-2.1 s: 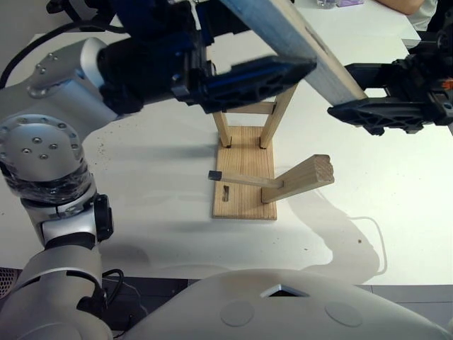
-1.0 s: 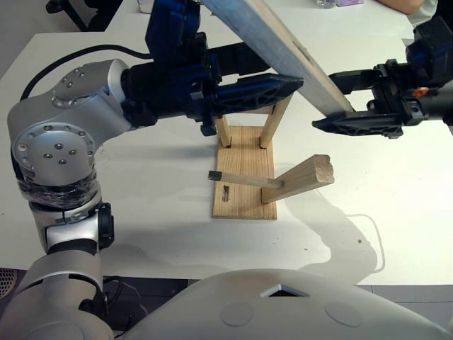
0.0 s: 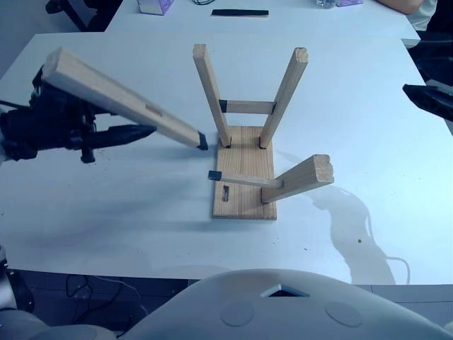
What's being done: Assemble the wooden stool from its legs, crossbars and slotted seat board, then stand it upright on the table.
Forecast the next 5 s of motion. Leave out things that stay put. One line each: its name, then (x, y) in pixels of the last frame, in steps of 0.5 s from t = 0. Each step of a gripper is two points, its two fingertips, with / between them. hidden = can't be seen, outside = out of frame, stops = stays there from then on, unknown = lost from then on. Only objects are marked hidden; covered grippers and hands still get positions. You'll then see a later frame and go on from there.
wooden stool leg with black-taped tenon: (124, 101) (168, 170) (180, 172) (189, 161) (199, 149) (209, 140) (219, 131) (223, 126) stops
wooden stool assembly with slotted seat: (255, 144) (255, 144) (255, 144) (256, 136) (258, 129) (259, 120) (261, 110) (262, 104) (261, 102) stops
left gripper: (157, 128)/(137, 108) (188, 188)/(172, 171) (197, 190)/(183, 172) (204, 179)/(192, 161) (210, 169)/(200, 149) (218, 159)/(210, 140) (228, 151)/(220, 132) (233, 145)/(224, 127) stops
right gripper: (403, 87)/(411, 57) (383, 86)/(391, 60) (373, 94)/(382, 67) (362, 107)/(372, 80) (351, 120)/(362, 92) (311, 105)/(326, 79) (252, 70)/(274, 49) (227, 84)/(251, 70) (233, 89)/(255, 81) (282, 14)/(308, 13) (368, 73)/(393, 67)

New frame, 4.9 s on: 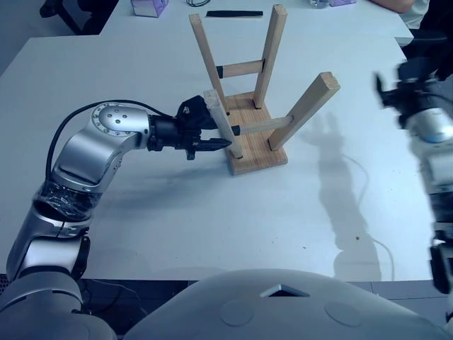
wooden stool leg with black-taped tenon: (223, 123) (224, 125) (224, 127) (249, 149) (273, 172) (283, 180) (282, 180) (303, 143) (289, 100) (287, 102) (290, 115)
wooden stool assembly with slotted seat: (259, 100) (259, 101) (260, 103) (249, 120) (239, 138) (235, 144) (236, 144) (243, 141) (240, 138) (241, 144) (244, 152)
left gripper: (232, 142)/(224, 125) (234, 145)/(225, 127) (235, 147)/(226, 130) (251, 166)/(242, 143) (266, 184)/(257, 156) (244, 184)/(234, 156) (198, 170)/(186, 149) (187, 182)/(179, 162) (179, 192)/(176, 168) (184, 199)/(180, 175) (192, 206)/(187, 182)
right gripper: (376, 72)/(401, 67) (336, 76)/(361, 71) (295, 81)/(322, 75) (305, 94)/(329, 85) (314, 107)/(337, 96) (306, 143)/(325, 129) (288, 194)/(299, 177) (300, 198)/(311, 179) (318, 179)/(330, 158) (315, 186)/(326, 164) (308, 200)/(316, 178)

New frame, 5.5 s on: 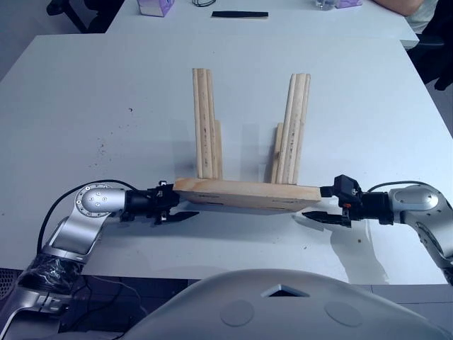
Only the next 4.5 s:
wooden stool leg with black-taped tenon: (294, 128) (297, 129) (303, 121) hidden hidden hidden (285, 78) stops
wooden stool assembly with slotted seat: (248, 160) (251, 162) (257, 158) (258, 149) (257, 131) (259, 110) (261, 89) (261, 85) stops
left gripper: (200, 212)/(194, 190) (204, 208)/(199, 192) (202, 209)/(200, 194) (181, 206)/(179, 189) (165, 184)/(160, 170) (161, 151)/(149, 142) (157, 118)/(138, 114) (163, 114)/(141, 112) (171, 117)/(148, 116) (180, 120)/(154, 120)
right gripper: (301, 213)/(306, 191) (292, 212)/(298, 195) (298, 213)/(306, 198) (343, 194)/(362, 184) (363, 167)/(385, 162) (354, 145)/(371, 142) (345, 123)/(357, 122) (338, 118)/(351, 116) (331, 116)/(347, 114) (324, 114)/(343, 112)

